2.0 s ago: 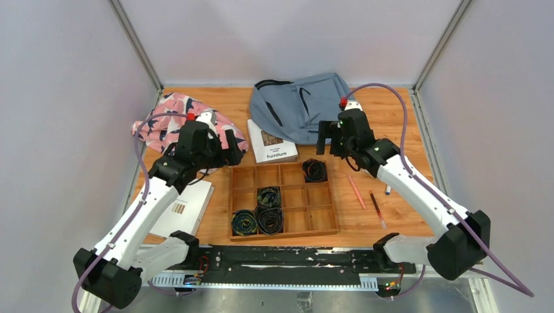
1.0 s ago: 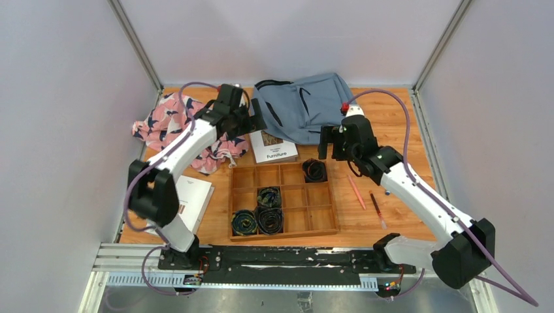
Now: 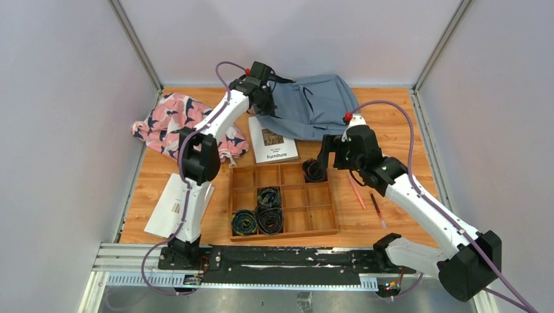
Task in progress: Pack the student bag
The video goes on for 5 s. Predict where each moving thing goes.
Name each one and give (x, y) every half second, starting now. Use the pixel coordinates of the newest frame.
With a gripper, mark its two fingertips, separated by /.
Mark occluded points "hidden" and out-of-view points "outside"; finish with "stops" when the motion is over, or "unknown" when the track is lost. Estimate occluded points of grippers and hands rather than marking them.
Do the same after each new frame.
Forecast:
blue-grey backpack: (308, 107) (308, 110) (307, 113) (309, 114) (327, 124) stops
small beige wallet: hidden hidden (377, 166) hidden (381, 176) stops
white marker with blue cap: hidden hidden (391, 177) (391, 177) (395, 180) hidden (432, 191) hidden hidden hidden hidden
robot's left gripper: (274, 114)/(274, 114) (267, 132)/(286, 128) (258, 115)/(278, 110) (277, 119)/(278, 119) (292, 123)/(303, 122) (280, 119)/(296, 118) (274, 113)/(292, 110) (273, 123)/(291, 120) (270, 123)/(289, 120) (276, 115)/(283, 114) (283, 114)/(283, 114)
robot's right gripper: (319, 156)/(343, 155) (312, 140)/(337, 136) (314, 136)/(338, 133) (316, 142)/(340, 140) (323, 136)/(347, 138) (322, 139)/(345, 141) (335, 140)/(359, 143) (401, 169)/(422, 183) (397, 167)/(420, 182) (391, 159)/(414, 173) (388, 154)/(410, 167)

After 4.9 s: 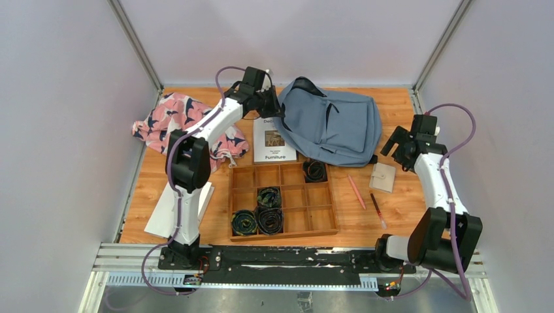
blue-grey backpack: (328, 123) (327, 122) (326, 123) (321, 122) (315, 119) (304, 118) (300, 124) stops
robot's left gripper: (283, 115)/(284, 115) (282, 111)/(282, 111) (282, 113)/(283, 113) (279, 114)/(279, 114) (279, 103)/(279, 103) (274, 91)/(275, 91) (238, 110)/(260, 106) (286, 102)/(306, 101) (289, 123)/(300, 122) (288, 128)/(288, 128) (291, 127)/(291, 127)
robot's right gripper: (386, 154)/(408, 167) (373, 149)/(394, 161) (341, 138)/(361, 143) (325, 125)/(345, 129) (327, 120)/(327, 120) (323, 113)/(334, 114) (320, 125)/(331, 127) (329, 128)/(342, 130) (334, 125)/(347, 128) (311, 117)/(324, 119) (296, 126)/(310, 125)

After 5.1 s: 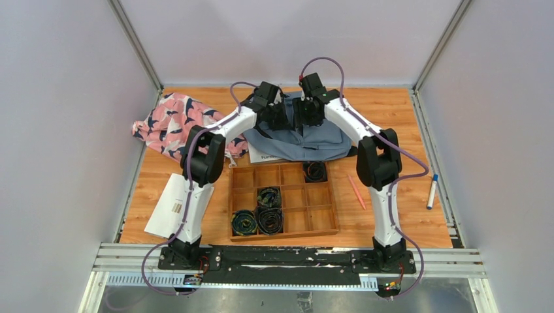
robot's left gripper: (291, 128)/(291, 128) (291, 129)/(291, 129) (292, 135)/(294, 134) (283, 121)/(296, 115) (294, 128)/(305, 118) (301, 123)/(310, 112) (310, 117)/(311, 116) (315, 105)/(319, 101) (314, 115)/(319, 110) (311, 115)/(317, 109) (304, 117)/(313, 111)
robot's right gripper: (298, 126)/(310, 125) (310, 124)/(310, 124) (315, 132)/(315, 132) (312, 127)/(312, 127) (312, 126)/(312, 126) (312, 126)/(312, 126) (310, 125)/(325, 126) (400, 155)/(413, 169) (380, 165)/(395, 179) (377, 168)/(393, 182) (382, 171)/(397, 184)

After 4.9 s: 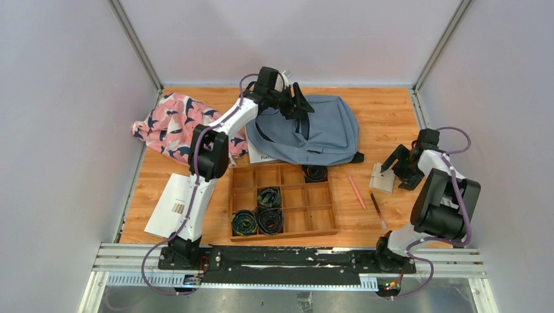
small beige wallet: (383, 177) (383, 177) (378, 176) (374, 174) (383, 151) (355, 123) (317, 122) (312, 121) (312, 123) (297, 120) (292, 128)
robot's left gripper: (305, 117)/(314, 111) (300, 119)/(310, 113) (288, 115)/(301, 110) (290, 113)/(304, 111) (287, 119)/(300, 118) (298, 130)/(311, 133) (295, 126)/(309, 127) (299, 126)/(308, 125) (308, 128)/(309, 128) (291, 124)/(291, 124) (288, 130)/(289, 130)
robot's right gripper: (382, 171)/(398, 185) (380, 169)/(394, 181) (378, 169)/(389, 177) (384, 174)/(384, 174) (394, 150)/(394, 150) (360, 118)/(360, 118) (324, 119)/(324, 119) (319, 117)/(319, 117) (316, 121)/(321, 124) (348, 132)/(362, 139) (352, 138)/(364, 145)

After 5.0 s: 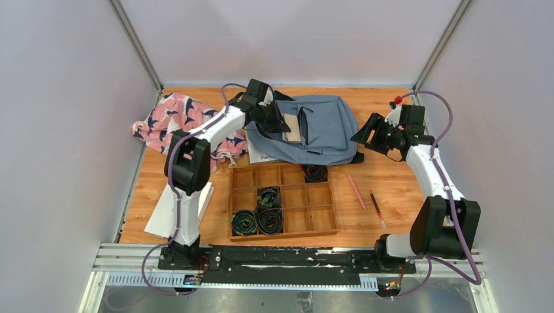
small beige wallet: (292, 128) (299, 125) (298, 129) (303, 129) (305, 128) (304, 124) (301, 121) (302, 124) (304, 125) hidden hidden
robot's left gripper: (289, 131)/(289, 131) (296, 127)/(297, 127) (295, 131)/(296, 131) (300, 131)/(301, 130) (304, 128)/(305, 127) (301, 130)/(301, 129) (299, 123)/(300, 123) (301, 127)/(302, 127) (305, 127)/(306, 126) (313, 132)/(313, 131) (315, 132)/(318, 130)
robot's right gripper: (352, 138)/(364, 145) (349, 141)/(361, 148) (353, 142)/(364, 151) (361, 135)/(372, 145) (361, 135)/(364, 137) (358, 140)/(359, 141) (356, 140)/(356, 140) (353, 139)/(354, 140) (350, 139)/(350, 139) (340, 136)/(341, 137) (338, 137)/(340, 138)

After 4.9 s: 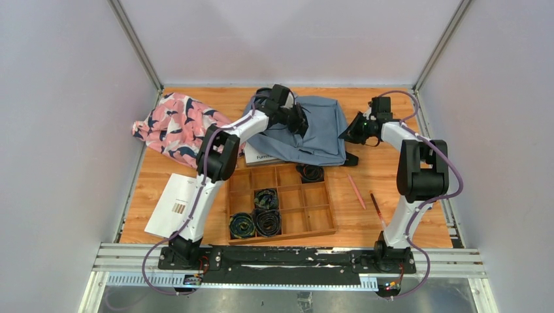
white marker with blue cap: (432, 191) hidden hidden hidden hidden hidden (415, 178) (373, 141) (327, 129) (304, 132) (298, 130)
robot's left gripper: (316, 131)/(317, 131) (303, 133)/(310, 128) (290, 126)/(297, 122) (300, 122)/(309, 121) (299, 129)/(308, 129) (298, 132)/(308, 131) (291, 142)/(300, 140) (280, 132)/(287, 129) (287, 124)/(292, 121) (292, 127)/(298, 122) (299, 126)/(300, 125)
robot's right gripper: (338, 137)/(339, 138) (337, 135)/(343, 139) (369, 130)/(383, 137) (427, 185)/(437, 197) (426, 194)/(439, 213) (426, 189)/(434, 201) (415, 183)/(415, 183) (375, 146)/(375, 146) (325, 132)/(325, 132) (305, 137)/(305, 137) (298, 135)/(298, 135)

